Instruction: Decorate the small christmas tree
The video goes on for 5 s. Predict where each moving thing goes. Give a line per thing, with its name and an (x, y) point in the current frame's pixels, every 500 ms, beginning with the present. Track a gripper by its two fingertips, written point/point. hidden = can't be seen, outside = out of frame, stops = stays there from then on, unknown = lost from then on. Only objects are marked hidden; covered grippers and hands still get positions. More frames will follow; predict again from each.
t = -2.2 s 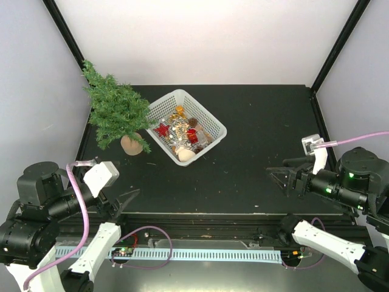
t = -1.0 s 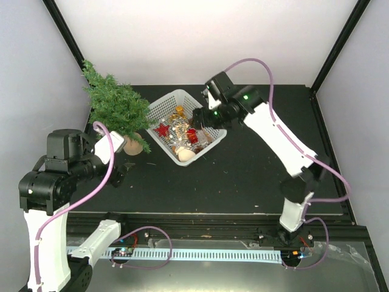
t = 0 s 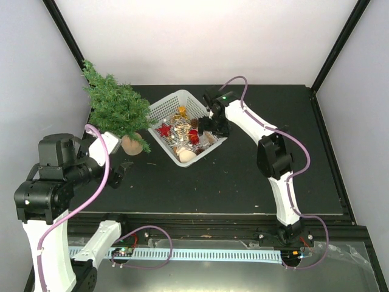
white plastic ornament basket: (187, 128) (206, 135) (234, 146) (245, 151) (245, 151) (245, 151) (247, 150) (250, 148) stops
white bulb string lights: (185, 134) (205, 142) (231, 153) (243, 158) (243, 158) (243, 158) (244, 156) (247, 155) stops
robot's left gripper: (108, 146)/(132, 163) (109, 145)/(133, 162) (112, 139)/(135, 156) (112, 138)/(135, 154) (112, 140)/(135, 158) (113, 141)/(135, 158) (113, 141)/(135, 158) (113, 141)/(135, 158) (113, 141)/(135, 158) (108, 135)/(132, 152) (75, 89)/(110, 98)
robot's right gripper: (201, 135)/(218, 137) (218, 145)/(236, 148) (263, 158)/(280, 169) (267, 144)/(285, 155) (264, 133)/(286, 142) (263, 140)/(282, 146) (272, 144)/(282, 148) (277, 146)/(287, 150) (277, 141)/(298, 152) (275, 124)/(296, 137) (225, 134)/(246, 135)

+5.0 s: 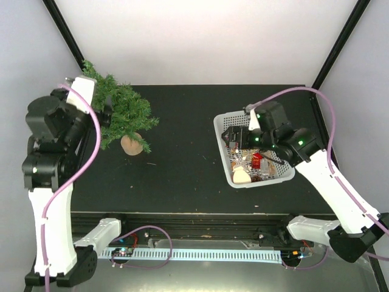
small green christmas tree: (120, 113) (120, 113) (120, 113) (120, 113) (121, 113) (132, 112) (161, 117) (172, 124) (175, 132) stops
robot's left gripper: (75, 88)/(109, 97) (73, 63)/(102, 67) (82, 61)/(105, 69) (88, 67)/(100, 71) (98, 69)/(98, 69) (109, 65)/(109, 65) (142, 69)/(142, 69) (169, 88)/(170, 88) (169, 89)/(173, 95) (157, 82)/(171, 100) (137, 81)/(158, 102)
robot's right gripper: (223, 136)/(244, 136) (223, 148)/(243, 148) (225, 153)/(245, 154) (227, 158)/(247, 159) (227, 163)/(248, 164) (227, 163)/(248, 164) (230, 165)/(250, 167) (233, 169)/(253, 171) (233, 171)/(253, 173) (233, 171)/(254, 173) (237, 169)/(259, 171)

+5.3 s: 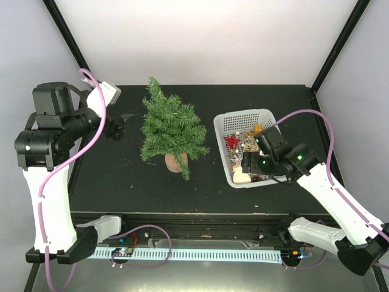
white plastic ornament basket: (253, 148) (253, 148) (253, 148) (256, 154) (260, 158) (264, 161) (267, 164) stops
white bulb string lights: (250, 155) (250, 155) (250, 155) (253, 160) (256, 163) (259, 166) (262, 168) (262, 168) (262, 168) (264, 160) (266, 137)
robot's left gripper: (109, 99)/(134, 117) (107, 127)/(130, 139) (100, 113)/(123, 120) (93, 109)/(114, 113) (93, 109)/(113, 112) (94, 109)/(114, 111) (98, 109)/(117, 111) (101, 112)/(119, 115) (102, 114)/(120, 118) (98, 97)/(117, 105) (106, 82)/(127, 109)
robot's right gripper: (242, 164)/(265, 166) (247, 155)/(266, 159) (255, 164)/(272, 171) (275, 175)/(292, 188) (282, 180)/(299, 193) (277, 153)/(291, 162) (263, 153)/(272, 158) (260, 158)/(268, 162) (264, 163)/(265, 163) (273, 134)/(273, 134) (274, 98)/(274, 98)

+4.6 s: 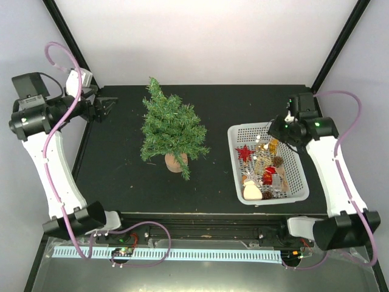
white bulb string lights: (264, 158) (267, 130) (269, 108) (270, 95) (275, 93) (276, 91) (274, 91) (267, 88) (252, 82) (223, 86) (208, 91)
robot's left gripper: (98, 89)/(118, 101) (110, 83)/(129, 112) (162, 105)/(166, 138) (203, 112)/(206, 143) (235, 114)/(238, 139) (263, 114)/(260, 135) (272, 131)/(269, 141) (270, 135)/(270, 135) (254, 98)/(254, 98) (223, 93)/(223, 93) (204, 91)/(204, 91)
robot's right gripper: (273, 132)/(273, 132) (280, 84)/(280, 84) (282, 43)/(282, 43) (302, 13)/(302, 13) (307, 7)/(307, 7) (302, 8)/(302, 8) (300, 8)/(300, 8) (303, 4)/(303, 4) (310, 0)/(310, 0) (289, 10)/(289, 10) (240, 41)/(240, 41)

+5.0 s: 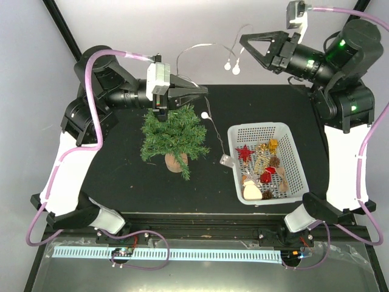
white bulb string lights: (210, 91) (189, 86) (173, 88) (170, 88) (164, 88) (159, 87) (157, 88) (154, 89) (152, 91) (154, 91) (156, 91)
robot's left gripper: (206, 91)/(206, 91) (183, 91)/(183, 91) (161, 93)/(161, 93) (157, 98)/(157, 98) (148, 91)/(148, 91) (140, 93)/(140, 93) (136, 94)/(136, 94) (131, 95)/(131, 95) (128, 95)/(128, 95) (132, 93)/(132, 93) (130, 84)/(130, 84)
robot's right gripper: (242, 39)/(242, 39) (227, 38)/(227, 38) (213, 34)/(213, 34) (210, 31)/(210, 31) (205, 30)/(205, 30) (201, 30)/(201, 30) (199, 30)/(199, 30) (197, 34)/(197, 34) (196, 33)/(196, 33) (194, 35)/(194, 35) (193, 32)/(193, 32)

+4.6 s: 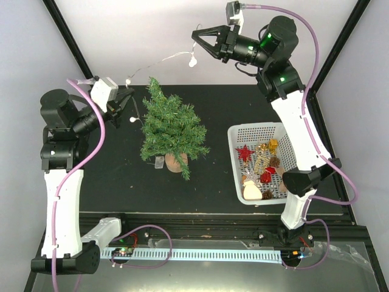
white bulb string lights: (155, 90) (156, 92) (157, 94) (160, 97) (164, 99) (172, 102) (184, 109) (192, 116) (193, 110) (192, 116) (188, 120)
robot's left gripper: (132, 91)/(132, 91) (130, 83)/(130, 83) (130, 78)/(130, 78) (134, 78)/(134, 78) (140, 78)/(140, 78) (147, 81)/(147, 81) (157, 84)/(160, 86) (151, 78)/(161, 85) (145, 74)/(157, 82) (127, 64)/(142, 73) (118, 66)/(135, 82)
robot's right gripper: (194, 34)/(194, 34) (192, 34)/(192, 34) (199, 40)/(199, 40) (212, 47)/(212, 47) (215, 53)/(215, 53) (226, 71)/(226, 71) (238, 75)/(238, 75) (248, 74)/(248, 74) (257, 67)/(257, 67) (249, 77)/(249, 77) (230, 90)/(230, 90)

